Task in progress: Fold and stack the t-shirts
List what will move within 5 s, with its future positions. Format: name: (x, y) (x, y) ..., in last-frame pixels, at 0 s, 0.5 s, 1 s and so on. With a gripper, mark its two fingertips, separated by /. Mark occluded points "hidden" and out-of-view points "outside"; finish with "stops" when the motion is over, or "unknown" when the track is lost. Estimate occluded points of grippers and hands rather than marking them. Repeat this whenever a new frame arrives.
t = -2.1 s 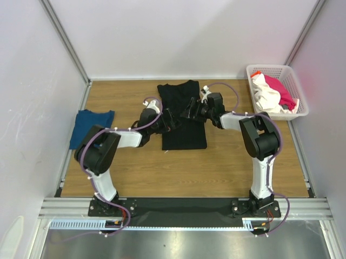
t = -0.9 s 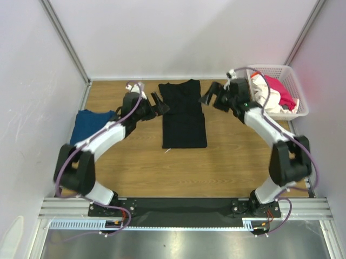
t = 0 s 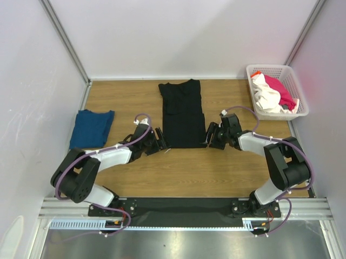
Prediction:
black t-shirt: (183, 114) (183, 114) (183, 119) (183, 146) (182, 151) (182, 151) (182, 151) (182, 151) (180, 149) stops
robot's left gripper: (158, 149)/(169, 145) (163, 147)/(169, 144) (165, 151)/(165, 151) (163, 182)/(163, 182) (152, 161)/(166, 156) (150, 128)/(160, 122) (156, 130)/(164, 126) (161, 126)/(161, 126) (160, 114)/(160, 114) (155, 121)/(156, 120) (150, 121)/(159, 118)
robot's right gripper: (201, 142)/(209, 145) (201, 143)/(205, 145) (203, 150)/(203, 150) (203, 183)/(203, 183) (201, 155)/(213, 158) (184, 138)/(191, 138) (182, 140)/(189, 140) (187, 139)/(193, 140) (188, 141)/(194, 142) (188, 140)/(194, 140) (178, 116)/(184, 116)

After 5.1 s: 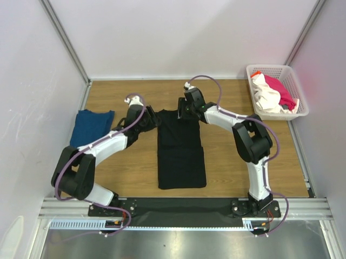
robot's left gripper: (152, 123)/(161, 120) (159, 134)/(166, 132) (161, 139)/(167, 137) (163, 140)/(163, 140) (158, 140)/(158, 140) (155, 145)/(158, 144) (154, 112)/(158, 110) (165, 121)/(166, 121) stops
robot's right gripper: (177, 116)/(184, 116) (177, 118)/(185, 117) (179, 118)/(182, 118) (179, 118)/(182, 118) (179, 118)/(182, 118) (177, 118)/(183, 117) (181, 103)/(192, 103) (188, 113)/(195, 114) (191, 119)/(196, 120) (175, 107)/(180, 107) (176, 117)/(180, 118)

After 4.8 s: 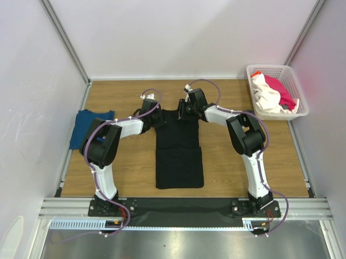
robot's left gripper: (165, 122)/(165, 121) (165, 122)/(166, 121) (165, 122)/(166, 122) (165, 122)/(166, 122) (163, 119)/(166, 118) (146, 121)/(161, 118) (149, 171)/(162, 167) (150, 178)/(162, 174) (152, 178)/(163, 175) (154, 180)/(161, 177) (157, 181)/(157, 181)
robot's right gripper: (174, 117)/(178, 118) (178, 115)/(183, 116) (184, 112)/(192, 113) (195, 111)/(203, 111) (192, 105)/(201, 105) (199, 112)/(215, 115) (197, 170)/(211, 174) (195, 179)/(205, 183) (196, 181)/(203, 183) (199, 181)/(202, 182) (200, 182)/(200, 182)

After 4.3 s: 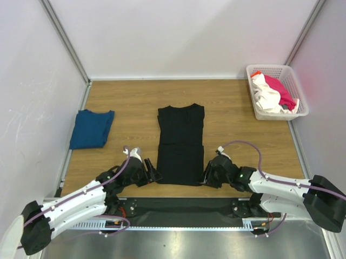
black t-shirt: (181, 146) (180, 143) (179, 141) (179, 137) (180, 132) (180, 128) (180, 124) (179, 119) (179, 117) (178, 113) (178, 113)
robot's left gripper: (152, 180)/(161, 177) (157, 180)/(157, 180) (157, 186)/(157, 186) (155, 155)/(155, 155) (158, 132)/(158, 132) (156, 122)/(156, 122) (157, 121)/(157, 121) (157, 115)/(157, 115) (156, 108)/(156, 108) (151, 110)/(159, 104) (151, 105)/(164, 100)
robot's right gripper: (198, 181)/(202, 183) (200, 182)/(200, 182) (202, 187)/(202, 187) (203, 158)/(203, 158) (202, 128)/(202, 128) (198, 113)/(198, 113) (192, 112)/(192, 112) (189, 102)/(189, 102) (191, 102)/(191, 102) (181, 94)/(191, 95) (191, 105)/(202, 106)

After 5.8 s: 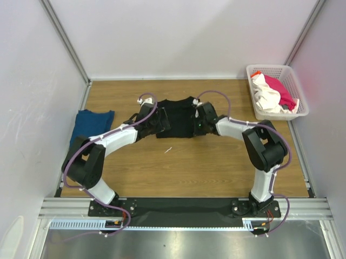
black t-shirt: (178, 118) (179, 127) (182, 134) (184, 140) (185, 142) (185, 142) (185, 141) (184, 136) stops
robot's left gripper: (156, 130)/(170, 125) (152, 139)/(165, 135) (154, 155)/(168, 153) (157, 123)/(170, 120) (173, 124)/(183, 121) (172, 133)/(182, 130) (173, 130)/(183, 127) (173, 124)/(183, 121) (170, 121)/(181, 116) (155, 109)/(170, 104) (158, 135)/(174, 131)
robot's right gripper: (193, 134)/(193, 133) (194, 144)/(194, 144) (197, 161)/(200, 161) (210, 127)/(214, 128) (196, 121)/(198, 122) (191, 131)/(194, 133) (196, 127)/(200, 129) (194, 122)/(199, 124) (196, 112)/(203, 115) (209, 100)/(223, 105) (218, 118)/(233, 124)

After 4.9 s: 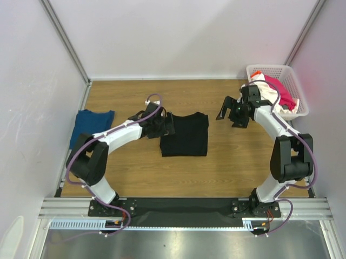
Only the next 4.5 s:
black t-shirt: (184, 135) (184, 135) (185, 133) (156, 130) (127, 127) (105, 128) (100, 128) (92, 127) stops
robot's left gripper: (159, 136)/(174, 132) (161, 137)/(175, 133) (172, 132)/(172, 132) (140, 122)/(140, 122) (114, 116)/(114, 116) (94, 117)/(94, 117) (87, 118)/(87, 118) (76, 116)/(76, 116) (69, 125)/(69, 125) (60, 129)/(78, 124)
robot's right gripper: (217, 119)/(232, 125) (223, 115)/(239, 122) (228, 111)/(245, 118) (231, 108)/(247, 115) (229, 105)/(245, 112) (228, 105)/(244, 113) (227, 102)/(242, 109) (226, 101)/(240, 108) (225, 98)/(240, 106) (221, 97)/(236, 104)

